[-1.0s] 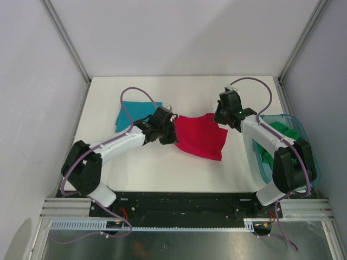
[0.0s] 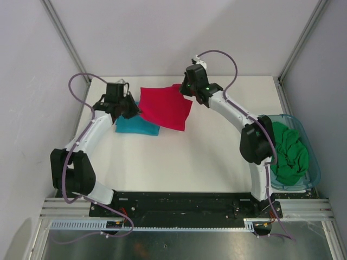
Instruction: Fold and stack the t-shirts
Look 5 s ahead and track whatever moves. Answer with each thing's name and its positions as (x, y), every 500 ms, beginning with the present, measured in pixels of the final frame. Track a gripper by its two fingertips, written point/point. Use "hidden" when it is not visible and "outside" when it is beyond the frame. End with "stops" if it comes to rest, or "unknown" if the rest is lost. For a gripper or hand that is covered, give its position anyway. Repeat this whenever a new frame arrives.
red t-shirt: (165, 107) (153, 106) (144, 107) (140, 109) (140, 115) (140, 115) (140, 115) (140, 115) (140, 113) (136, 108) (128, 100)
teal folded t-shirt: (138, 118) (138, 118) (138, 118) (138, 118) (138, 118) (138, 118) (138, 118) (138, 118) (138, 117) (134, 112) (127, 104)
robot's left gripper: (141, 112)/(141, 112) (127, 114)/(127, 114) (120, 115)/(120, 115) (115, 116)/(115, 116) (105, 125)/(117, 115) (124, 119)/(136, 114) (150, 135)/(161, 131) (155, 140)/(163, 133) (154, 134)/(160, 127) (148, 126)/(154, 120) (138, 118)/(144, 112)
robot's right gripper: (181, 89)/(181, 89) (167, 90)/(167, 90) (161, 90)/(161, 90) (159, 92)/(159, 92) (153, 88)/(168, 92) (176, 98)/(191, 103) (190, 106)/(206, 112) (194, 109)/(210, 114) (198, 109)/(214, 115) stops

